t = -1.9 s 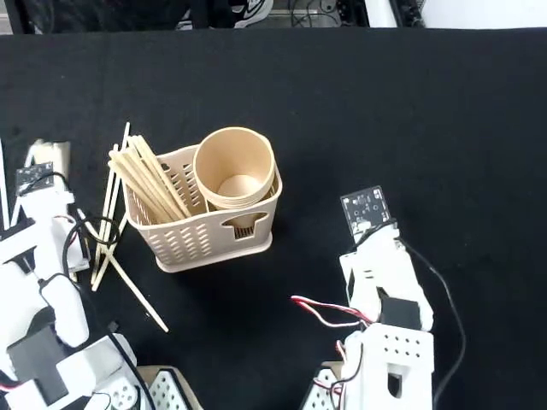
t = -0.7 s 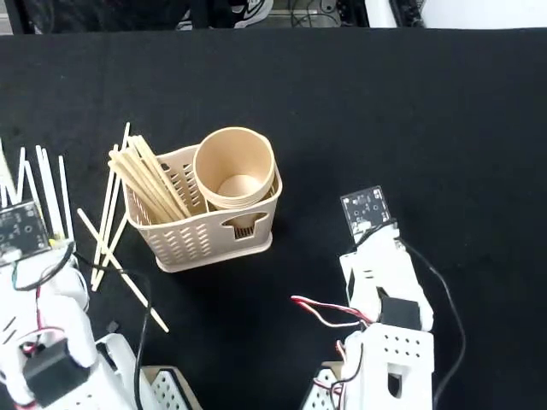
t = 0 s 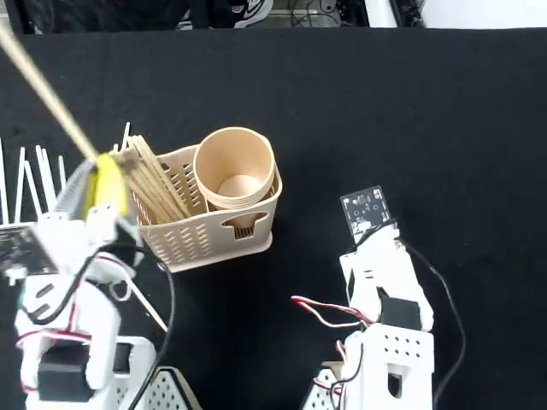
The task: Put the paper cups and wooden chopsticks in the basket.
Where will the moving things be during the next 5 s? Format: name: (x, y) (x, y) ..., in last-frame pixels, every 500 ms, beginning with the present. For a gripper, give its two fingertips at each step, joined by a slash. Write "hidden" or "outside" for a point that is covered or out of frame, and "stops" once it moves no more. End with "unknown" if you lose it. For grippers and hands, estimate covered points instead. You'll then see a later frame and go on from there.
wooden chopstick: (60, 113) (133, 140) (145, 192) stops
wooden chopstick: (51, 210) (51, 210) (51, 210) (51, 210) (50, 212) (41, 219) (27, 203) (21, 156) (56, 115) (103, 126) (133, 152)
wooden chopstick: (58, 214) (58, 214) (58, 214) (58, 214) (56, 216) (46, 224) (32, 209) (23, 159) (60, 109) (104, 114) (137, 142)
wooden chopstick: (70, 224) (70, 224) (70, 224) (70, 224) (67, 222) (49, 216) (31, 203) (32, 149) (89, 128) (194, 296) hidden
wooden chopstick: (42, 224) (42, 224) (42, 224) (42, 224) (42, 224) (40, 224) (34, 224) hidden (33, 202) stops
left gripper: (90, 159)/(104, 155) (135, 173)/(167, 167) (40, 180)/(84, 159) (25, 212)/(65, 199) (26, 230)/(63, 218) (36, 225)/(50, 220) (26, 214)/(38, 209) (25, 181)/(40, 177) (82, 155)/(101, 150) (116, 153)/(134, 147) (81, 177)/(104, 167)

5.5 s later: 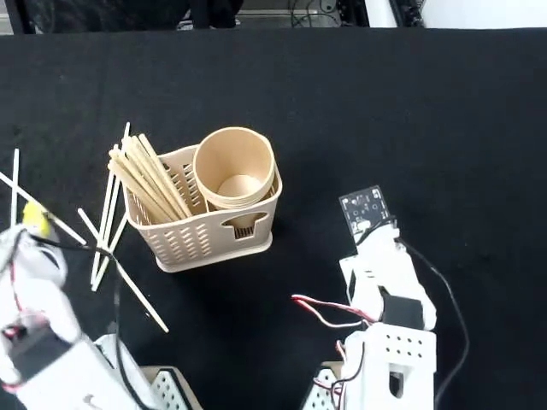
wooden chopstick: (33, 202) (33, 202) (25, 208) (10, 193) (0, 191) hidden hidden hidden (52, 200) (56, 196) (56, 196)
wooden chopstick: (14, 217) (14, 217) (14, 217) (16, 214) (2, 209) hidden hidden hidden (92, 139) (173, 181) (173, 179)
left gripper: (0, 217)/(31, 202) (0, 204)/(15, 182) (0, 200)/(23, 178) (2, 191)/(15, 183) (0, 182)/(0, 175) (9, 161)/(12, 154) (33, 150)/(41, 145) (56, 140)/(70, 135) (85, 137)/(102, 133) (106, 151)/(144, 147) (32, 166)/(75, 155)

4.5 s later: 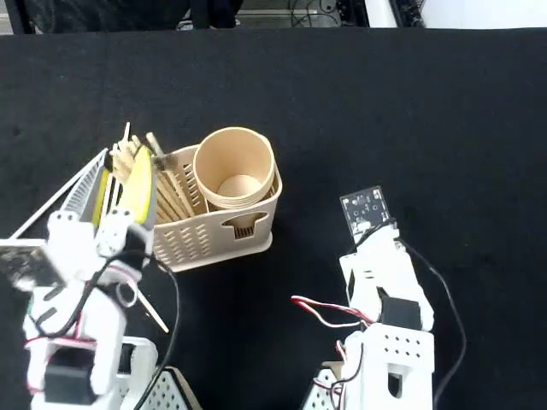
wooden chopstick: (56, 196) (56, 196) (56, 196) (55, 197) (55, 198) (55, 198) hidden hidden (43, 171) (92, 142) (138, 165)
left gripper: (106, 151)/(144, 147) (32, 166)/(75, 155) (36, 190)/(75, 183) (45, 183)/(75, 178) (54, 177)/(74, 173) (63, 171)/(74, 167) (30, 154)/(41, 150) (9, 140)/(19, 135) (17, 131)/(31, 125) (70, 124)/(88, 121) (80, 134)/(109, 127)

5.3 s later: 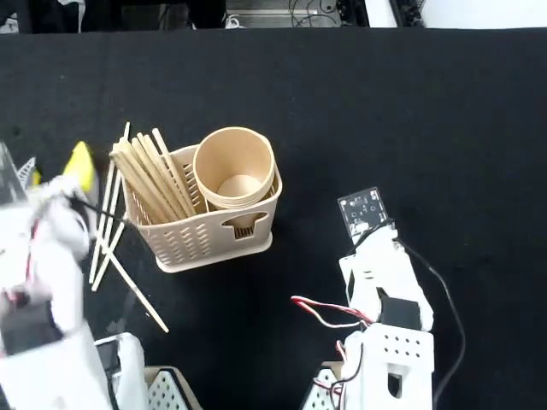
wooden chopstick: (116, 187) (116, 187) (116, 187) (109, 188) (100, 191) (99, 191) (74, 200) (59, 205) (59, 205) (51, 205) (24, 149)
wooden chopstick: (104, 214) (104, 214) (104, 214) (99, 215) (90, 216) (90, 217) (68, 226) (53, 233) stops
wooden chopstick: (123, 270) (123, 270) (123, 270) (123, 270) (123, 270) (122, 271) (120, 272) (114, 277) stops
left gripper: (35, 157)/(82, 143) (61, 169)/(100, 159) (84, 177)/(117, 169) (73, 170)/(105, 163) (60, 163)/(94, 155) (66, 180)/(102, 171) (39, 196)/(75, 182) (8, 202)/(42, 185) (19, 205)/(57, 187) (38, 196)/(56, 187) (21, 150)/(33, 145)

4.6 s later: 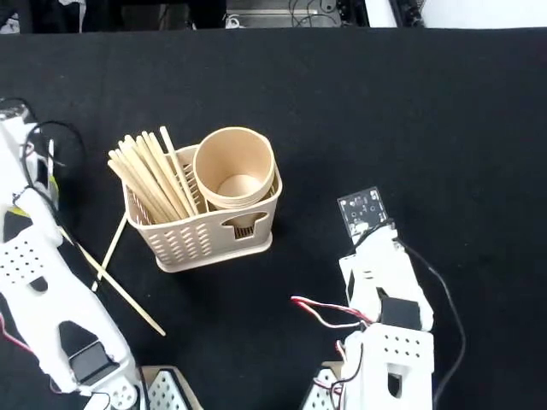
wooden chopstick: (50, 205) (17, 135) hidden (62, 126) (113, 157) (154, 183) (154, 183) (154, 183) (154, 183) (154, 183) (161, 185)
wooden chopstick: (56, 233) (56, 233) (56, 233) hidden hidden (56, 233) (56, 233) (55, 233) hidden (75, 147) (97, 129)
left gripper: (41, 193)/(54, 187) (15, 139)/(28, 134) (0, 128)/(0, 122) (67, 132)/(85, 126) (52, 160)/(87, 150) (36, 190)/(82, 175) (20, 214)/(59, 204) (36, 214)/(64, 205) (18, 206)/(28, 201) (44, 173)/(58, 169) (94, 137)/(110, 135)

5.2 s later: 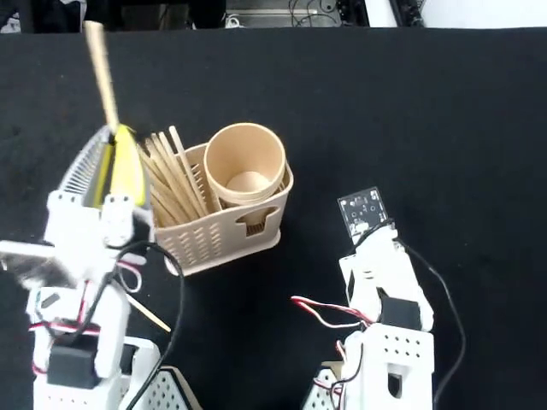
wooden chopstick: (111, 118) (105, 119) (112, 135) (141, 175) (155, 199) stops
wooden chopstick: (110, 283) (110, 283) (110, 283) (110, 283) (110, 283) (110, 283) (110, 283) (110, 283) (72, 263) (36, 181) (99, 155)
left gripper: (108, 126)/(123, 126) (102, 128)/(118, 127) (100, 135)/(122, 132) (103, 151)/(140, 143) (32, 185)/(75, 166) (9, 236)/(36, 218) (31, 249)/(63, 229) (51, 240)/(62, 232) (17, 204)/(28, 197) (0, 128)/(0, 120) (40, 85)/(60, 83)

